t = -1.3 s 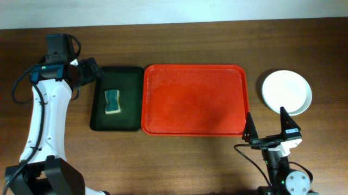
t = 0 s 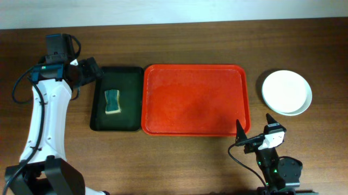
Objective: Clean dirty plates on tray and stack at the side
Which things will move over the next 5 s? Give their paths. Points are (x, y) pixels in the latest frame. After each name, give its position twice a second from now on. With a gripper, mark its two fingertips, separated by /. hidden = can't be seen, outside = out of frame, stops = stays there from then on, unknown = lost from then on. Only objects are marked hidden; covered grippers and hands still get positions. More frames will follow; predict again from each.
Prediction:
robot's left gripper: (68, 83)/(95, 71) (68, 83)/(95, 71) (68, 83)/(95, 71) (76, 79)/(103, 69) (65, 72)/(97, 60) (51, 75)/(86, 62) (71, 123)/(102, 112) (89, 141)/(115, 133) (74, 107)/(105, 105) (70, 113)/(103, 115) (75, 117)/(106, 116)

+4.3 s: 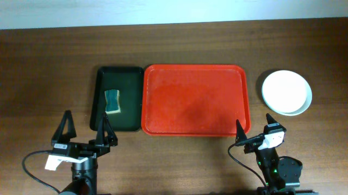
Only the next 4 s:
robot's left gripper: (68, 111)/(101, 112) (71, 117)/(103, 118) (84, 123)/(111, 118) (84, 125)/(113, 122) stops

